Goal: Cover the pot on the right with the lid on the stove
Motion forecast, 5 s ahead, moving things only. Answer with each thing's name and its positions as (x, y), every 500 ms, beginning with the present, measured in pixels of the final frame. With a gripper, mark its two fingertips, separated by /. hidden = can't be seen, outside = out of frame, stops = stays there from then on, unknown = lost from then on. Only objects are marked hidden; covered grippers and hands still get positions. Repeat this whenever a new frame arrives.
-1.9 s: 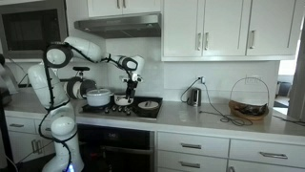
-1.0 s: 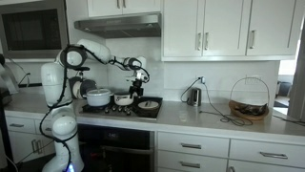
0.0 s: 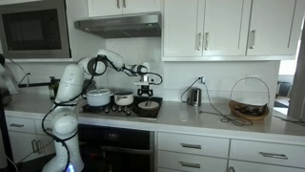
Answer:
gripper: (149, 101)/(141, 100) (151, 102)/(143, 101) (153, 103)/(145, 103) (156, 104)/(148, 103) (153, 103)/(149, 103) (152, 103)/(150, 103) (151, 103)/(148, 103) (149, 99)/(146, 99) (148, 100)/(146, 100) (148, 103)/(146, 103) (148, 103)/(146, 103)

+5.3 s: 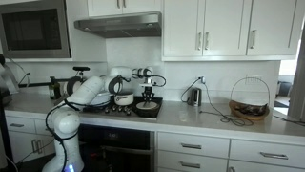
gripper: (149, 103)/(146, 103) (151, 100)/(144, 99) (152, 99)/(144, 98) (151, 101)/(143, 99) (149, 101)/(141, 99) (148, 104)/(141, 102) (146, 107)/(138, 105) (148, 106)/(140, 105) (150, 104)/(142, 104) stops

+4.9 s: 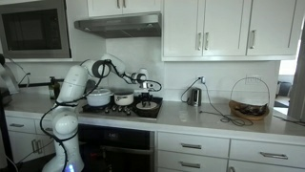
cream pot lid: (146, 105) (146, 105) (147, 105) (147, 105) (147, 102) (146, 100) (145, 96) (143, 92) (140, 89) (136, 88) (132, 88)
gripper: (150, 105)/(143, 105) (148, 105)/(146, 105) (147, 105)/(147, 105) (148, 105)/(147, 105) (148, 103)/(147, 103) (147, 100)/(146, 100) (146, 96)/(145, 96) (145, 92)/(144, 93) (141, 90)/(140, 90) (137, 88)/(136, 88) (133, 88)/(132, 88)

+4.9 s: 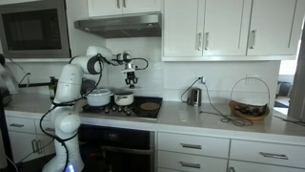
cream pot lid: (132, 87) (129, 89) (126, 90) (124, 91) stops
gripper: (133, 88)/(132, 88) (130, 89)/(129, 89) (128, 90)/(127, 90) (125, 92)/(124, 92) stops

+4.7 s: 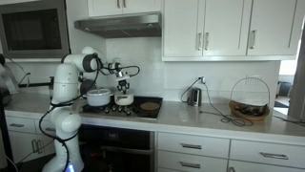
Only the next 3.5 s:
gripper: (126, 93)/(125, 93) (125, 93)/(124, 93) (124, 93)/(124, 93) (126, 90)/(121, 92) (128, 88)/(120, 90) (132, 86)/(124, 88) (134, 84)/(125, 86) (133, 84)/(125, 84)

